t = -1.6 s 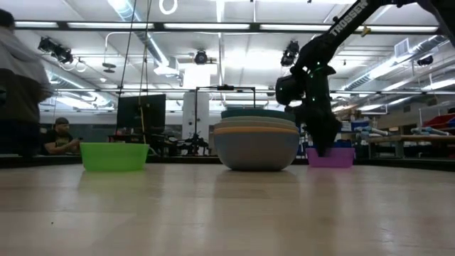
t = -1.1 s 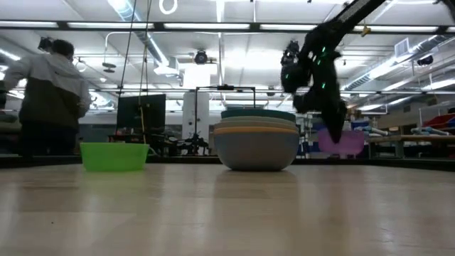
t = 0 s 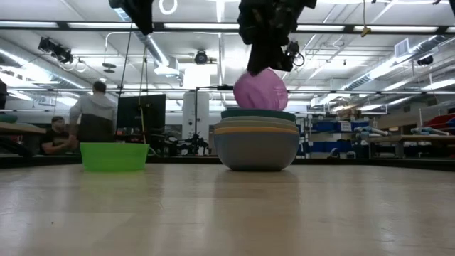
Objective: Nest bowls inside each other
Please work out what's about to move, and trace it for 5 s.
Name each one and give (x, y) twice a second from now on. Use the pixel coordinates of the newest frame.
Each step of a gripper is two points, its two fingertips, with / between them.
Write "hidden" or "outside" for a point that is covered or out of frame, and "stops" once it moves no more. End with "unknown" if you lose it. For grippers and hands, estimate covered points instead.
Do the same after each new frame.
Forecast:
small lime green bowl: (114, 156) (114, 156) (114, 156) (114, 156) (114, 156) (114, 156) (114, 156) (115, 156) (145, 121) (212, 67) (248, 79)
robot's left gripper: (148, 36)/(151, 34) (145, 31)/(148, 30) (145, 38)/(147, 37) (111, 91)/(110, 87) (112, 116)/(107, 110) (110, 128)/(104, 123) (112, 141)/(107, 138) (111, 157)/(107, 154) (121, 153)/(121, 153) (232, 25)/(232, 24) (261, 71)/(261, 71)
robot's right gripper: (251, 72)/(252, 75) (261, 56)/(266, 63) (273, 21)/(278, 27) outside (297, 8)/(303, 14) (280, 1)/(286, 8) (280, 1)/(286, 8) (280, 0)/(286, 8) outside/(286, 7) (281, 3)/(286, 9) outside

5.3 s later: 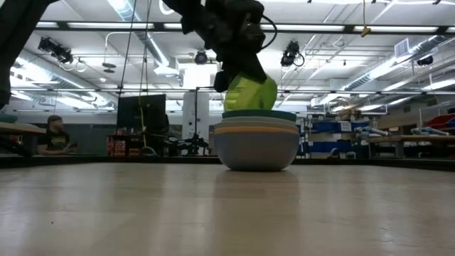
robot's left gripper: (263, 81)/(264, 78) (264, 78)/(266, 72) outside outside outside outside outside outside outside outside outside

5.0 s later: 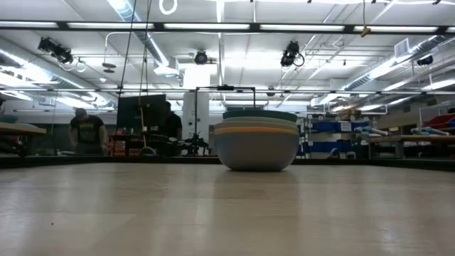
robot's left gripper: outside outside outside outside outside outside outside outside outside outside (51, 12)/(36, 4)
robot's right gripper: outside outside outside outside outside outside outside outside outside (360, 43)/(357, 48) (359, 48)/(356, 52)

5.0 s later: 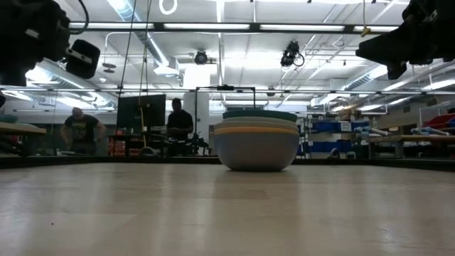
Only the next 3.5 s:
robot's left gripper: (51, 12)/(36, 4) (125, 48)/(123, 47) (127, 66)/(125, 64) (127, 72)/(125, 70) stops
robot's right gripper: (359, 48)/(356, 52) (359, 48)/(356, 52) (357, 54)/(355, 58) (358, 58)/(357, 62) stops

